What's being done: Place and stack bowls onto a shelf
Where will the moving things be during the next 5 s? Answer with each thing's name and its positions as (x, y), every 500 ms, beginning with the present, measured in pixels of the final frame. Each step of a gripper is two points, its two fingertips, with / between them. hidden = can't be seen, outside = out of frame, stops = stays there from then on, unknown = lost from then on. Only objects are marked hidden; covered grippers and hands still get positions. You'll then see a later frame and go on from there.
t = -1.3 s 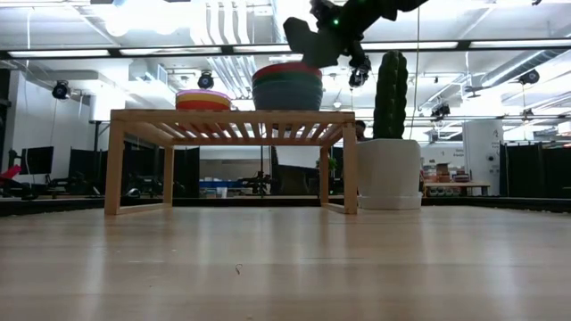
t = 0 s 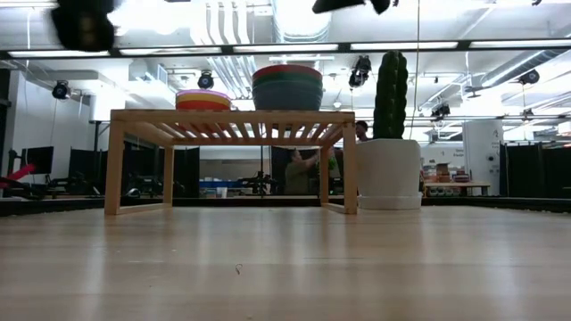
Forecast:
pink bowl: hidden hidden hidden hidden hidden (246, 5) (271, 15) (280, 41) (286, 58) (288, 67) (288, 73)
robot's left gripper: (112, 9)/(112, 9) outside outside outside outside outside (263, 6)/(263, 6) (274, 41)/(274, 41) (278, 60)/(277, 61) (275, 58)/(272, 59) (269, 40)/(267, 40)
robot's right gripper: (314, 7)/(314, 7) outside outside outside outside (370, 20)/(370, 20) (376, 15)/(376, 15) stops

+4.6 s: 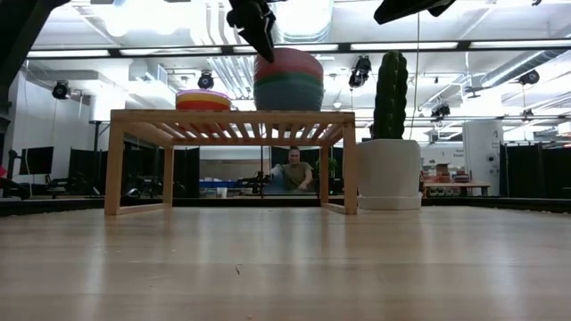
robot's left gripper: (273, 58)/(270, 60) (271, 36)/(268, 35) (261, 56)/(261, 56) (258, 60)/(258, 60) (261, 55)/(261, 55) outside outside (121, 15)/(121, 15) (102, 52)/(102, 52) (108, 64)/(108, 64) (110, 71)/(110, 71)
robot's right gripper: (377, 18)/(377, 18) (377, 18)/(377, 18) (377, 18)/(377, 18) (377, 18)/(377, 18) (377, 18)/(377, 18) (376, 40)/(376, 40) (381, 19)/(381, 19) (428, 31)/(428, 31) (450, 34)/(450, 34) (461, 46)/(461, 46) (453, 78)/(453, 78)

